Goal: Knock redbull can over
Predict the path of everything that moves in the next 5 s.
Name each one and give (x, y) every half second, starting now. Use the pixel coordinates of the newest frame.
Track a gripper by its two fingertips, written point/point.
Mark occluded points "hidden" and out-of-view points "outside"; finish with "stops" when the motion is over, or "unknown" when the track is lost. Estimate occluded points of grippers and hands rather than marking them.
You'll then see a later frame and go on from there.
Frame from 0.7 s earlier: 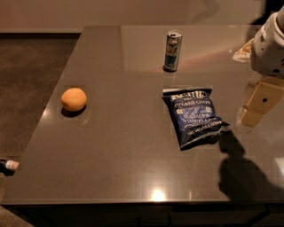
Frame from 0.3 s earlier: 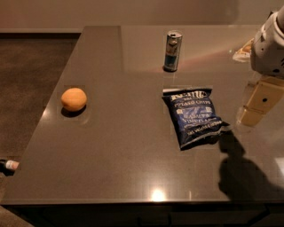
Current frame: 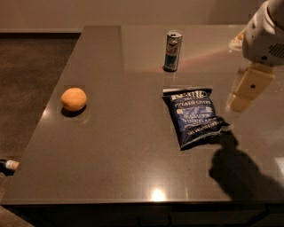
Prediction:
robot gripper: (232, 114)/(230, 47) (221, 83)/(231, 26) (209, 63)/(223, 26) (196, 53)/(207, 34) (181, 53)/(189, 39) (172, 53)/(180, 40) (167, 54)/(176, 42) (165, 54)/(174, 42) (165, 49)/(171, 40) (165, 47)/(169, 39) (167, 50)/(171, 43)

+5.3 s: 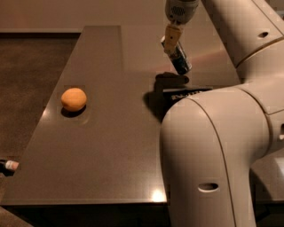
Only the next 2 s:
slim Red Bull can: (176, 55) (173, 54) (170, 54) (159, 60) (144, 70)
robot gripper: (169, 53)/(173, 45) (167, 54)/(170, 45) (166, 55)/(166, 45) (168, 60)/(160, 43) (176, 69)/(157, 33)

